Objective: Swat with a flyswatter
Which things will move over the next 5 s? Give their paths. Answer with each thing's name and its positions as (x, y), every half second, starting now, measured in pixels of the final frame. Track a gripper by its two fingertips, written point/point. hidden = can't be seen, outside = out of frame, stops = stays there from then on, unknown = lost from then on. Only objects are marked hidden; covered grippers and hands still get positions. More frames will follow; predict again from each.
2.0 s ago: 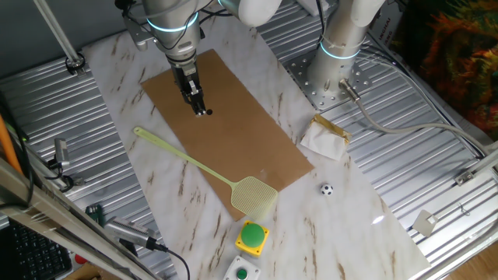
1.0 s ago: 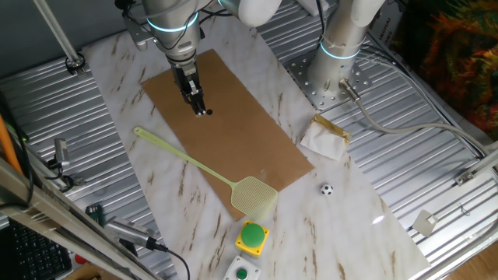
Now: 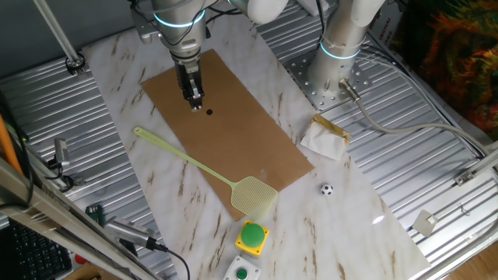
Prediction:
gripper: (196, 111)/(190, 96) (193, 105)/(192, 103) (193, 104)/(193, 104) (193, 104)/(193, 104) (192, 106)/(192, 106) (189, 118)/(189, 118) (185, 128)/(185, 128) (185, 142)/(185, 142) (186, 146)/(186, 146) stops

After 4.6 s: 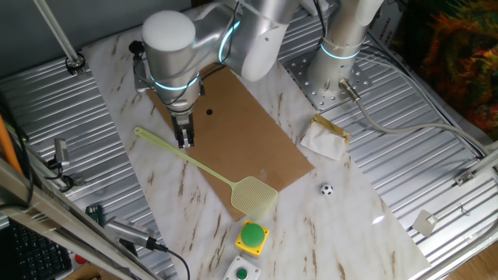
gripper: (186, 146)/(186, 146) (186, 148)/(186, 148) (187, 150)/(187, 150) (187, 151)/(187, 151) (187, 153)/(187, 153) (187, 155)/(187, 155) (186, 157)/(186, 157) (187, 158)/(187, 158) (187, 158)/(187, 158) (188, 161)/(186, 154) (188, 162)/(186, 151)

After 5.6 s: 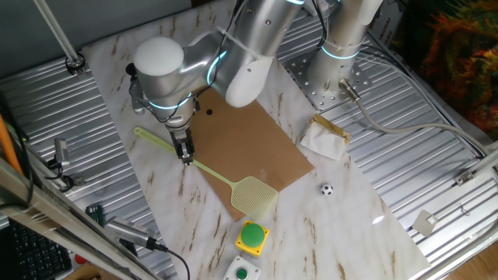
light green flyswatter: (209, 171) (209, 171) (209, 171) (209, 171) (209, 171) (209, 171) (209, 171) (209, 168) (209, 161) (208, 158) (207, 154)

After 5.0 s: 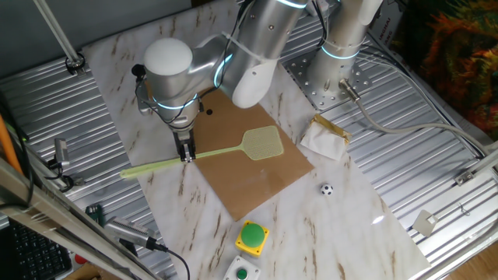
light green flyswatter: (207, 154) (203, 148) (201, 142) (199, 142) (198, 144) (197, 146) (197, 148) (198, 149) (198, 152) (197, 154) (196, 157)

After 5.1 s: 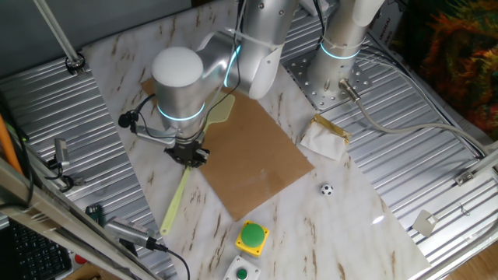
gripper: (191, 168)/(188, 168) (189, 168)/(187, 168) (189, 168)/(187, 167) (189, 168)/(186, 168) (190, 168)/(185, 167) (197, 169)/(177, 165) (198, 169)/(176, 165) (198, 169)/(176, 165) (198, 169)/(176, 165) (198, 169)/(176, 165) (204, 149)/(184, 143)

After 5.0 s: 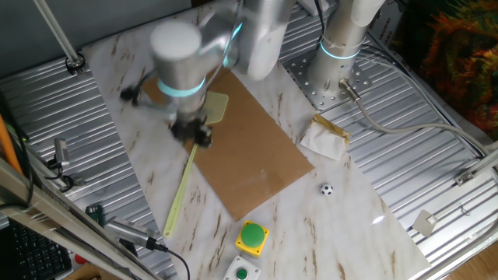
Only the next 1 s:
gripper: (204, 149)/(184, 143) (209, 119)/(199, 113) (217, 94)/(211, 86)

